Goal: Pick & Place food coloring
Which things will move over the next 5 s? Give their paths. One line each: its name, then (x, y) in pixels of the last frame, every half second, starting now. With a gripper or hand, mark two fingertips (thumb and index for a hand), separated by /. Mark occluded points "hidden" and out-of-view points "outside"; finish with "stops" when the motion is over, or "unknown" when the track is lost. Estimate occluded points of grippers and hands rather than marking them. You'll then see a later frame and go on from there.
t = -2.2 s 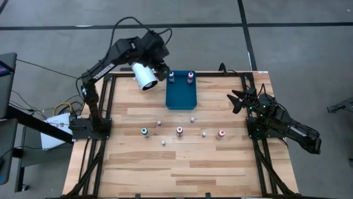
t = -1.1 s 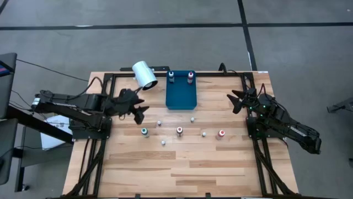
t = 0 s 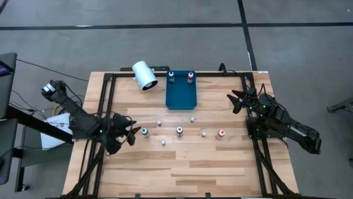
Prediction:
green food coloring bottle: (145, 133) (145, 133) (145, 133) (145, 133) (145, 133) (145, 133) (145, 133) (145, 133) (145, 133) (148, 129) (154, 106)
robot's left gripper: (138, 123)/(141, 128) (134, 129)/(138, 134) (134, 129)/(138, 135) (134, 126)/(138, 132) (134, 126)/(139, 135) (137, 127)/(142, 135) (143, 126)/(148, 134) (145, 125)/(150, 133) (146, 128)/(148, 131) (149, 124)/(151, 127) (156, 100)/(158, 103)

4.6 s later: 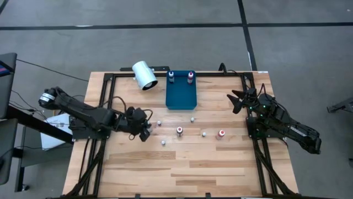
green food coloring bottle: (148, 128) (156, 101) (165, 91) (174, 80) (182, 72) (181, 74) (180, 75) hidden hidden hidden hidden
hand on the left: outside outside outside outside outside outside (173, 197)/(165, 189) (175, 196)/(165, 187) (176, 196)/(164, 185) (177, 196)/(163, 184) (177, 196)/(162, 182)
robot's left gripper: (150, 121)/(152, 124) (158, 95)/(160, 99) (161, 76)/(163, 79) (174, 71)/(176, 75) (183, 65)/(185, 68) (183, 72)/(184, 75) stops

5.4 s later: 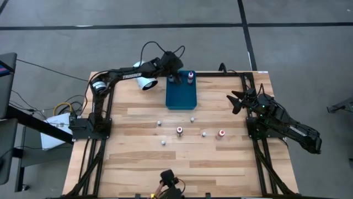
robot's left gripper: (181, 66)/(184, 72) (175, 63)/(178, 69) (172, 71)/(175, 78) (174, 75)/(176, 81) (157, 86)/(159, 90) (141, 93)/(142, 97) (135, 97)/(137, 100) (132, 101)/(133, 104) (132, 103)/(133, 107) stops
robot's right gripper: (227, 96)/(231, 92) (227, 96)/(231, 92) (227, 97)/(230, 93) (228, 98)/(230, 94) (228, 102)/(229, 97) (234, 108)/(233, 104) (228, 117)/(227, 114) (230, 128)/(229, 125) (233, 137)/(233, 134) (232, 138)/(232, 132) (225, 138)/(226, 129)

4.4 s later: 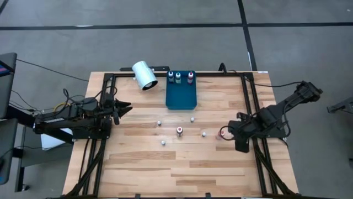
pink food coloring bottle: (220, 135) (220, 135) (220, 135) hidden hidden hidden (215, 129) (211, 118) (202, 100) (188, 89) (184, 81)
robot's right gripper: (233, 138)/(233, 134) (227, 138)/(228, 129) (222, 135)/(222, 127) (221, 136)/(222, 128) (221, 135)/(221, 130) (220, 135)/(221, 130) (217, 132)/(217, 127) (212, 121)/(212, 116) (203, 100)/(204, 95) (190, 89)/(191, 84) (187, 81)/(187, 76)

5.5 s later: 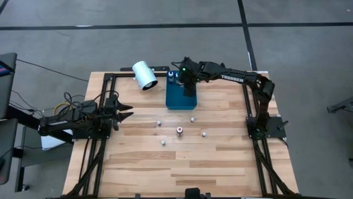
hand on the right: outside (199, 197)/(202, 191) (197, 196)/(201, 188) (194, 194)/(199, 186) (194, 192)/(199, 184) (193, 191)/(201, 182) (193, 191)/(201, 182) outside outside outside outside
robot's left gripper: (133, 108)/(134, 112) (133, 107)/(134, 112) (133, 107)/(134, 111) (133, 107)/(134, 111) (133, 107)/(134, 111) (133, 107)/(134, 112) (133, 107)/(134, 112) (133, 108)/(134, 113) (134, 110)/(133, 115) (134, 115)/(133, 120) (134, 115)/(133, 120)
robot's right gripper: (184, 83)/(185, 79) (186, 84)/(186, 79) (185, 82)/(185, 78) (184, 82)/(184, 78) (184, 82)/(184, 76) (185, 79)/(185, 71) (186, 71)/(186, 63) (191, 88)/(191, 82) (193, 114)/(191, 109) (190, 124)/(188, 120) (185, 130)/(182, 126)

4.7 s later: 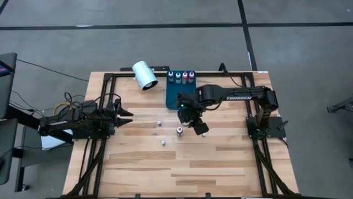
robot's right gripper: (190, 127)/(187, 122) (181, 130)/(178, 125) (179, 132)/(176, 125) (180, 134)/(177, 126) (180, 134)/(177, 126) (180, 134)/(178, 127) (179, 134)/(177, 128) (180, 134)/(178, 129) (180, 131)/(178, 125) (180, 129)/(179, 126) (179, 124)/(178, 121)

